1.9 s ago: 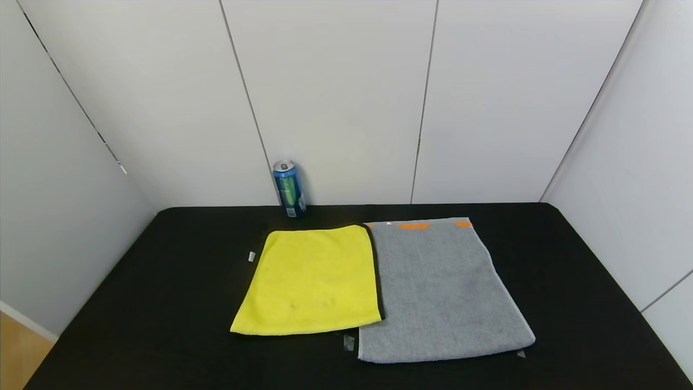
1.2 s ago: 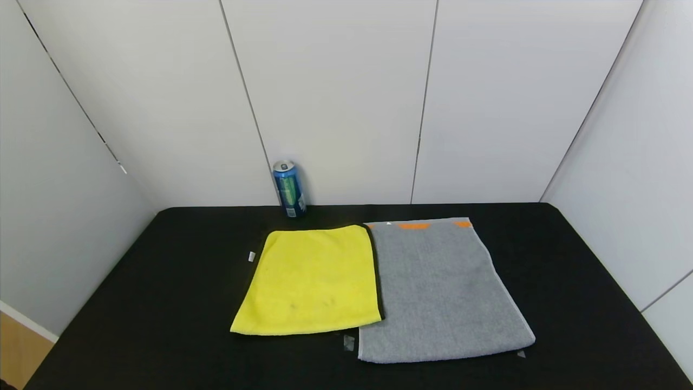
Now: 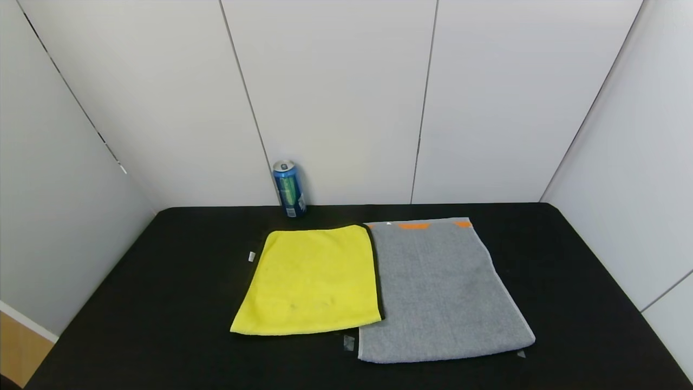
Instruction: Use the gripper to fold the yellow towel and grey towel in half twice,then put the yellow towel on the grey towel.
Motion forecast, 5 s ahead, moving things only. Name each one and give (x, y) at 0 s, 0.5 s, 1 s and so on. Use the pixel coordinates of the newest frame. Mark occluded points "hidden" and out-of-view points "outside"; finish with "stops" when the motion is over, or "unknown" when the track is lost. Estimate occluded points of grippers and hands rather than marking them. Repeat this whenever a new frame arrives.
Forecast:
robot's left gripper: outside outside outside outside outside outside outside outside outside outside (94, 271)
robot's right gripper: outside outside outside outside outside outside outside outside outside outside (571, 223)

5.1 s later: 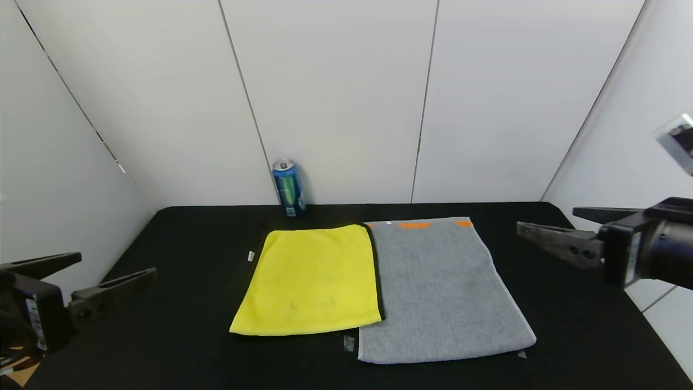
robot's left gripper: (105, 272) (153, 289) (177, 299) (207, 302) (214, 303) (225, 316) (233, 319) (243, 318) (250, 317) stops
robot's right gripper: (553, 225) (476, 246) (433, 259) (405, 272) (399, 281) stops

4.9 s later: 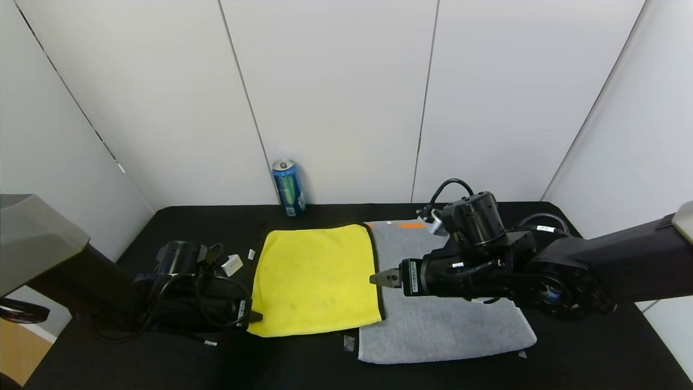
robot's right gripper: (401, 281) (396, 289) (389, 308) (381, 317) (379, 322) (372, 314) stops

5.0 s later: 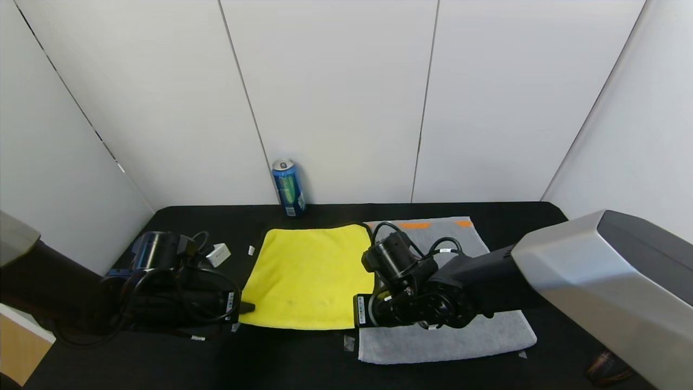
yellow towel: (311, 280) (302, 284) (296, 291) (298, 288) (300, 285) (303, 283) stops
robot's left gripper: (244, 309) (232, 308) (219, 308) (215, 314) (223, 301) (231, 292) (238, 283) (239, 283) (239, 280) (232, 274) (217, 268)
robot's right gripper: (368, 315) (358, 311) (363, 308) (363, 305) (363, 289) (362, 274) (361, 268) (360, 269) (362, 264) (363, 254) (364, 245)

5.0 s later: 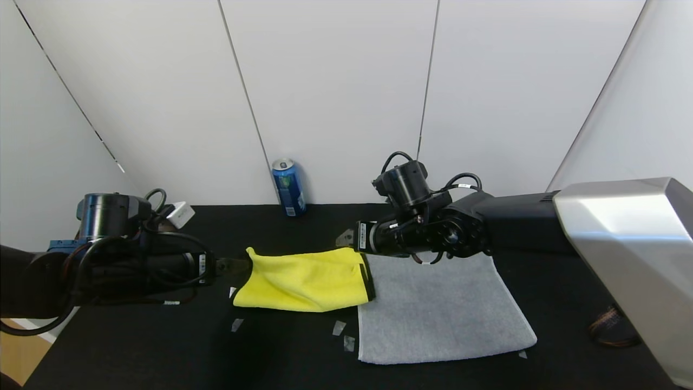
robot's left gripper: (217, 268) (207, 282) (215, 288) (219, 291) (217, 291) stops
robot's right gripper: (364, 245) (352, 255) (349, 264) (360, 273) (363, 288) (362, 290) (362, 290) (362, 294) stops

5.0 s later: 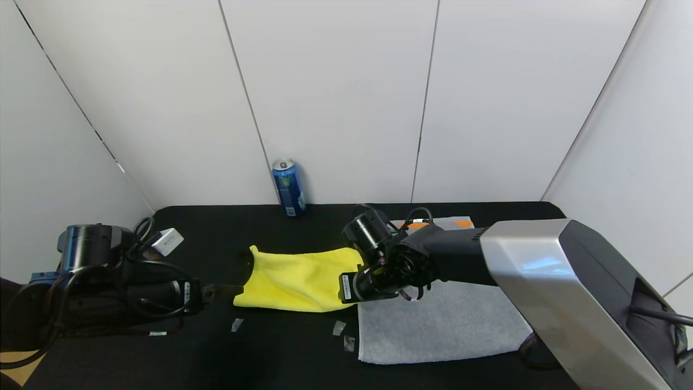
robot's right gripper: (357, 294) (357, 294) (361, 270) (376, 259) (352, 267) (326, 272) (308, 282) (300, 287) stops

